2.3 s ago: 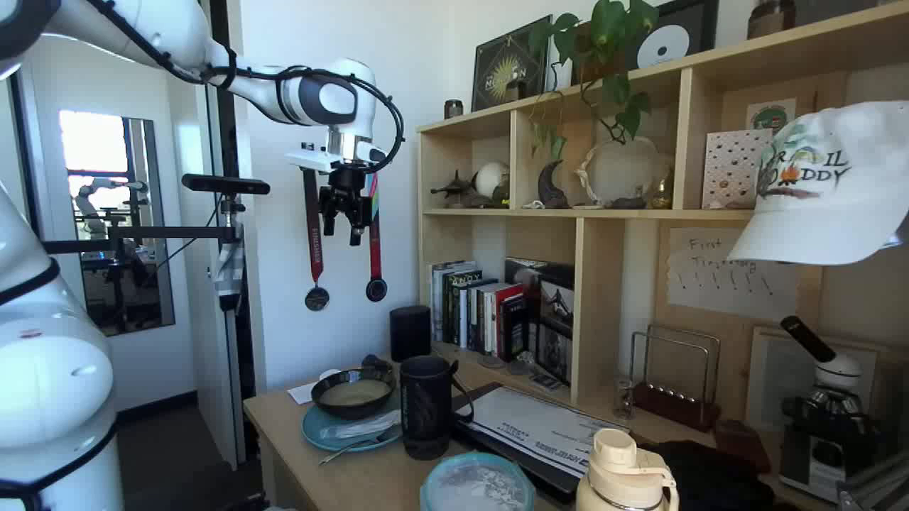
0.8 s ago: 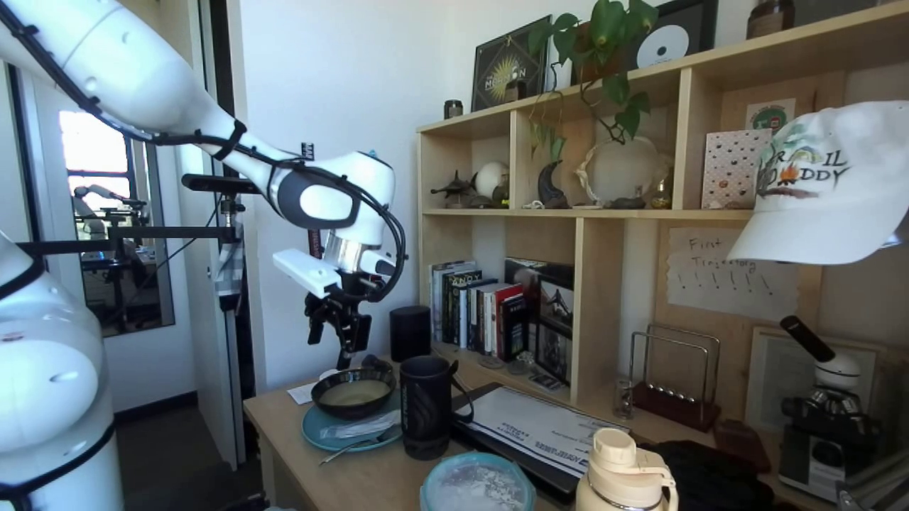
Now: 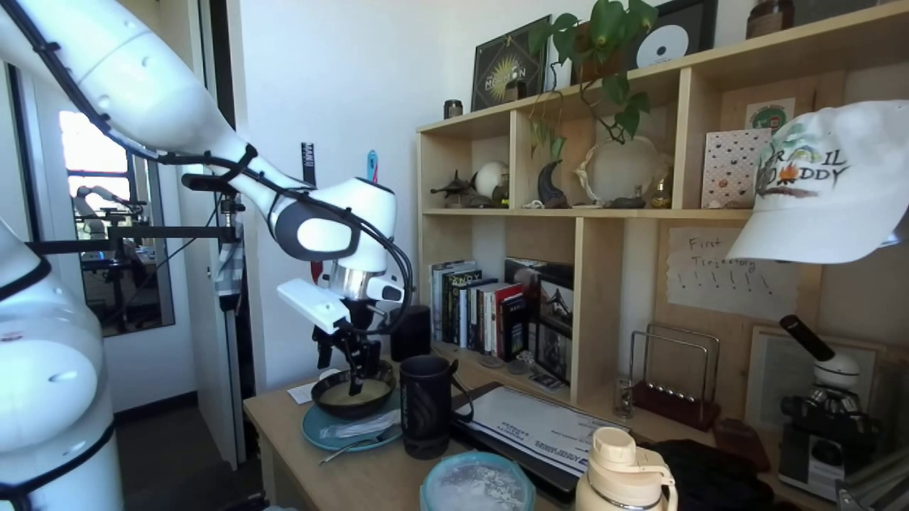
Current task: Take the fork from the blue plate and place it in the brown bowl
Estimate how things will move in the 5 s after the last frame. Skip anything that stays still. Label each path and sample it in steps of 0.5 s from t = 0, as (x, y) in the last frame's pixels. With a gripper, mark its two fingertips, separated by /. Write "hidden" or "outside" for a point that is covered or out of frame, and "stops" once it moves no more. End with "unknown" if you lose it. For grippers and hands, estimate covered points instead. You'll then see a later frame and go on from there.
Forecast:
silver metal fork: (351, 446) (351, 446) (351, 446) (351, 446) (351, 446) (351, 446) (351, 445) (352, 444) (355, 440) (359, 436) (361, 423)
gripper: (355, 391)/(326, 367) (387, 421)/(355, 401) (378, 438)/(348, 417) (361, 441)/(333, 417) (347, 465)/(320, 439) (349, 470)/(321, 444) (348, 468)/(326, 447) (341, 460)/(336, 455) (339, 459)/(337, 457) (342, 456)/(340, 455) (355, 438)/(353, 436)

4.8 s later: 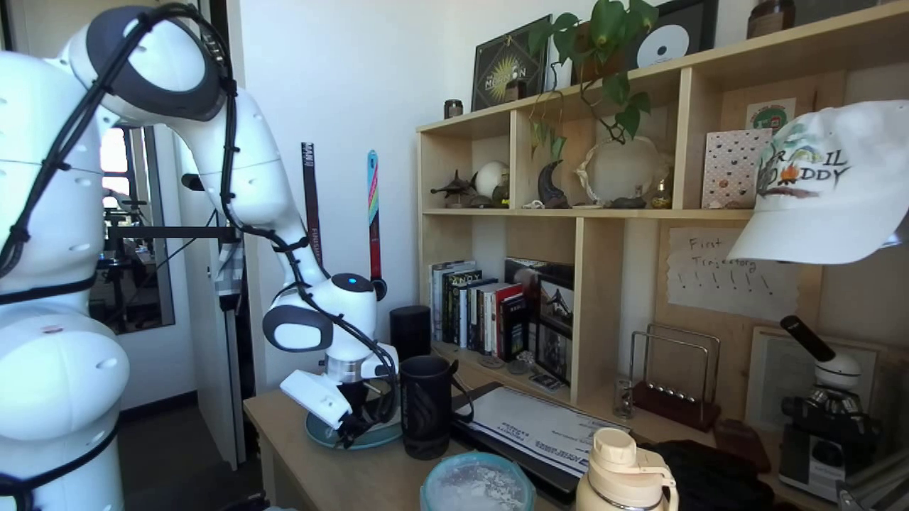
silver metal fork: (361, 433) (361, 409) (361, 385) (361, 365) (360, 384) (358, 390) (357, 392) stops
gripper: (350, 446)/(348, 444) (360, 426)/(358, 425) (361, 384)/(358, 383) (360, 368)/(357, 368) (364, 394)/(361, 393) (362, 398)/(360, 397) (359, 396)/(357, 395) (360, 400)/(357, 399) (369, 405)/(349, 399) (384, 400)/(346, 389) (396, 378)/(360, 367)

